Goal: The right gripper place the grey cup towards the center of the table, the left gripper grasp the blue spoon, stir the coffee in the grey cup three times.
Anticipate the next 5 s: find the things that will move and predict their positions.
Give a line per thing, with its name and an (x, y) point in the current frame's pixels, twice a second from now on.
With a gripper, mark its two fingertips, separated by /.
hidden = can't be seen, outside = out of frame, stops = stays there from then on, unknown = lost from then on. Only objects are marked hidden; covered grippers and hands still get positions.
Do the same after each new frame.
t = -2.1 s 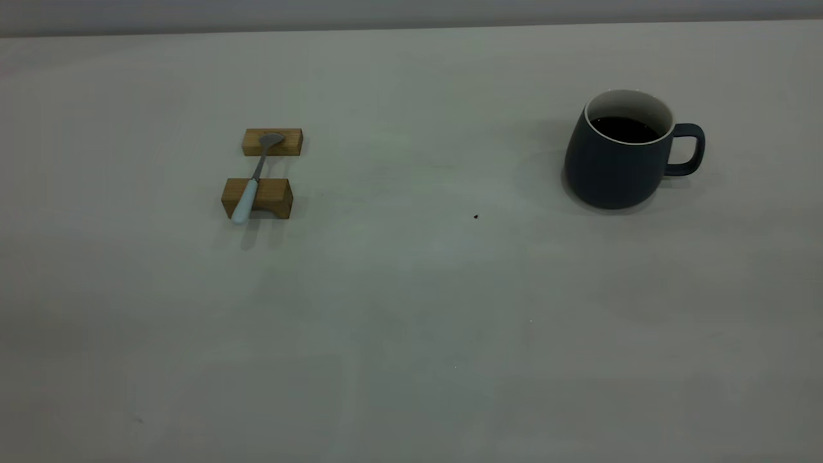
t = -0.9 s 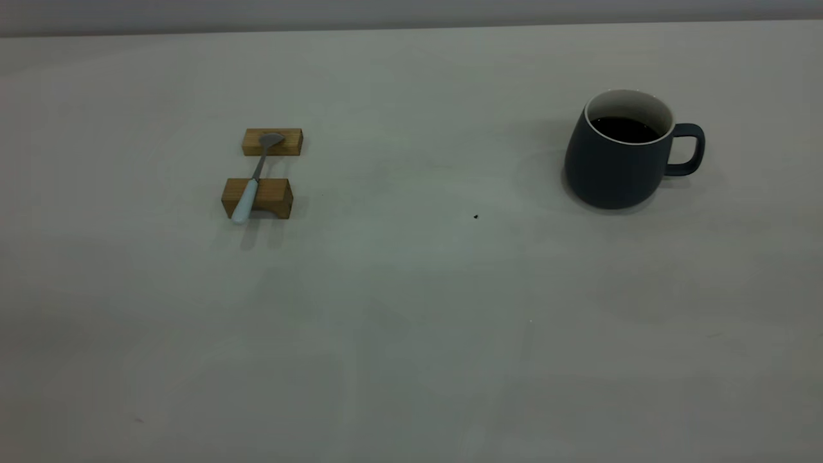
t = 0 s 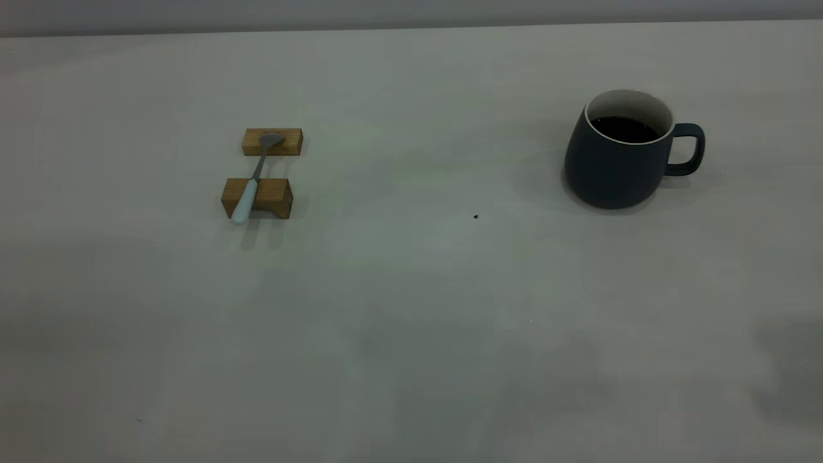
dark grey cup of coffee: (626, 149) (626, 149) (626, 149) (626, 149) (625, 148) (623, 146) (610, 144) (539, 151) (446, 164) (424, 164) (422, 166)
robot's right gripper: outside outside (739, 108)/(758, 73) (723, 133)/(743, 97) (695, 154)/(702, 114) (675, 165)/(682, 127) (671, 153)/(673, 141) (589, 166)/(590, 153) (496, 168)/(497, 155) (481, 164)/(483, 151) (479, 172)/(483, 149)

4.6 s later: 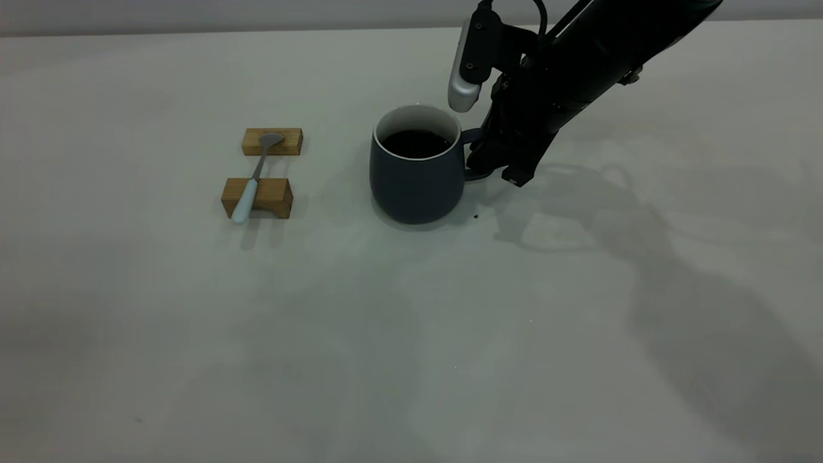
robot's right gripper: (481, 164)/(483, 151) (479, 174)/(483, 148) (510, 149)/(520, 118) (554, 97)/(588, 103) outside outside outside outside stops

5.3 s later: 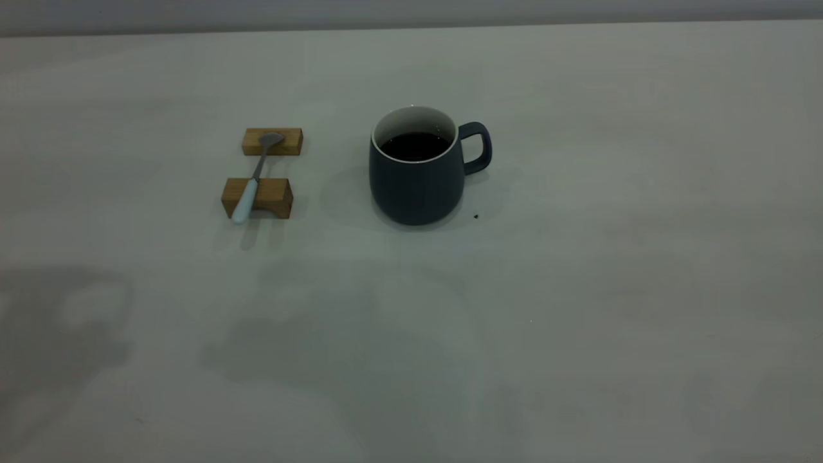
blue-handled spoon: (256, 180) (256, 180) (256, 180) (256, 180) (256, 180) (256, 180) (252, 174) (240, 63) (351, 3) hidden (408, 28)
robot's left gripper: outside (116, 178)/(182, 168) (201, 198)/(258, 191) (218, 223)/(272, 219) (226, 236)/(277, 231) (235, 232)/(275, 228) (248, 224)/(260, 223) (242, 119)/(256, 114) (381, 44)/(391, 29) outside outside

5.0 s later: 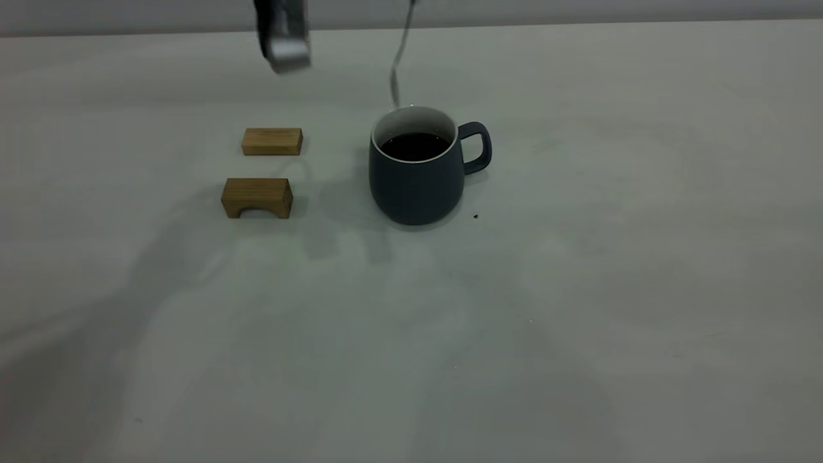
blue-handled spoon: (408, 28) (427, 86) (396, 95) (425, 112) (457, 124) (454, 130) (452, 137) (432, 124) (435, 126) (435, 132) (423, 132)
robot's left gripper: outside (477, 53)/(473, 46) (443, 56)/(439, 50) (474, 71)/(471, 64) (497, 92)/(495, 84) (462, 75)/(459, 68) (502, 99)/(500, 91) (458, 103)/(457, 95) (497, 100)/(494, 93) (486, 95)/(484, 88) (460, 101)/(458, 89)

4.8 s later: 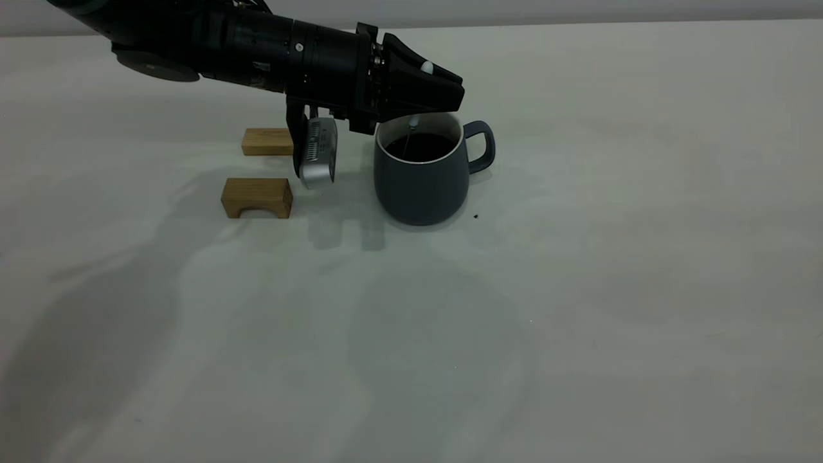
blue-handled spoon: (411, 132) (439, 131) stops
robot's left gripper: (460, 98)/(458, 91) (460, 110)/(457, 89) (443, 45)/(442, 12) outside outside outside outside outside outside stops

